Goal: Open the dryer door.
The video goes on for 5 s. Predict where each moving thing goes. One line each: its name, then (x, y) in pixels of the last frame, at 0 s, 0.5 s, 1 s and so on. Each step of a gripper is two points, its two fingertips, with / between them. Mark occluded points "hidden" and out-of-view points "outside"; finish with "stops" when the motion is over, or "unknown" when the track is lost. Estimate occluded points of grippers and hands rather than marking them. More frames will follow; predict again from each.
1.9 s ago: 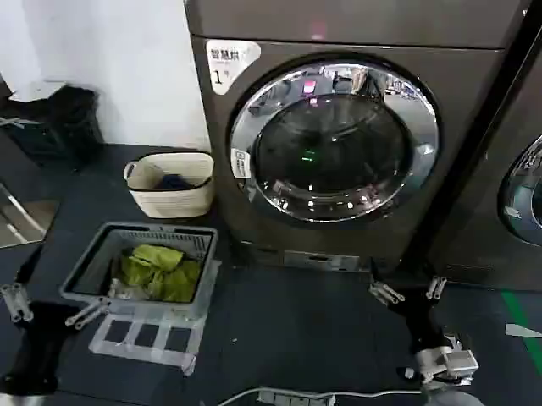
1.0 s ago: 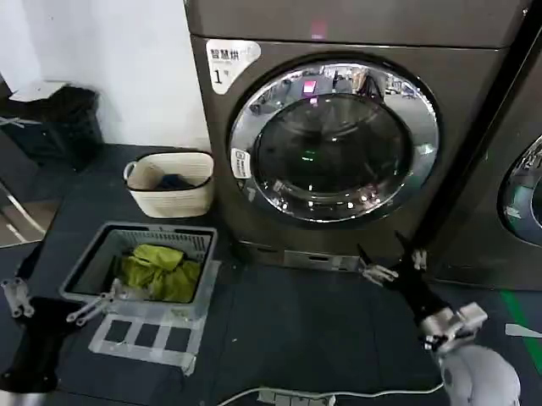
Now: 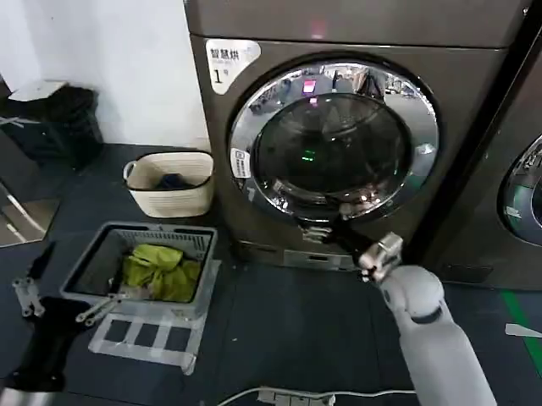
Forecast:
round chrome and glass dryer door: (335, 142) (335, 142) (335, 142) (334, 142) (333, 143) (332, 146) (331, 153) (332, 162) (337, 172) (346, 183) (351, 193)
left gripper: (55, 241)/(124, 257) (60, 241)/(128, 258) (63, 241)/(131, 257) (61, 240)/(130, 256) (57, 241)/(125, 257) (54, 241)/(123, 257) (51, 241)/(121, 256) (50, 240)/(120, 255) (53, 237)/(121, 253) (78, 222)/(136, 239) (143, 204)/(184, 232)
right gripper: (291, 217)/(325, 195) (263, 206)/(295, 183) (245, 196)/(275, 173) (235, 194)/(265, 169) (227, 197)/(257, 169) (221, 204)/(251, 172) (229, 226)/(254, 184) (241, 250)/(257, 200) (254, 280)/(266, 228) (272, 311)/(282, 256) (285, 335)/(296, 270)

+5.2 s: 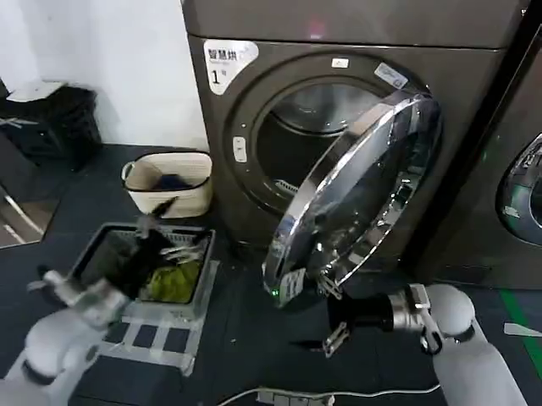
round chrome and glass dryer door: (353, 196) (363, 204) (374, 213) (408, 233) (436, 244) (455, 249) (472, 253) (495, 253) (513, 250) (521, 237) (524, 230)
left gripper: (177, 197)/(210, 233) (258, 209)/(286, 243) (303, 211)/(330, 252) (337, 216)/(365, 256) (369, 226)/(391, 272) (390, 232)/(410, 279) (412, 235)/(434, 285) (447, 237)/(470, 289) (484, 236)/(509, 289) (482, 229)/(505, 278) (457, 225)/(475, 268)
right gripper: (289, 343)/(302, 274) (313, 339)/(324, 281) (367, 316)/(390, 274) (430, 305)/(457, 267) outside outside outside outside outside outside outside

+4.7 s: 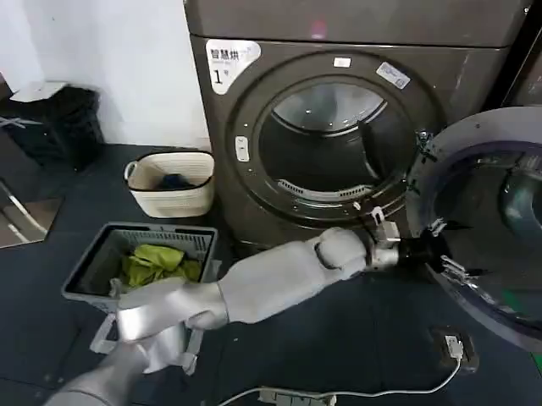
left gripper: (473, 227)/(491, 271) (447, 224)/(465, 266) (477, 233)/(496, 281) (493, 237)/(516, 291) (447, 233)/(460, 288) (404, 227)/(413, 282) (326, 226)/(334, 275) (261, 236)/(269, 284) (209, 231)/(207, 272) (177, 224)/(170, 262) (149, 217)/(138, 255)

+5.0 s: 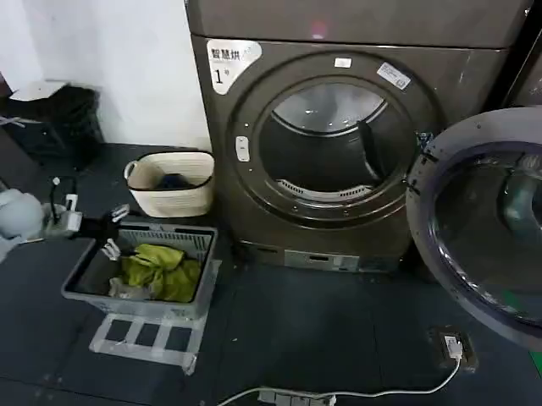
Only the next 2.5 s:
left gripper: (149, 217)/(138, 255) (141, 217)/(131, 253) (132, 217)/(124, 252) (129, 216)/(118, 250) (130, 217)/(120, 251) (130, 225)/(117, 259)

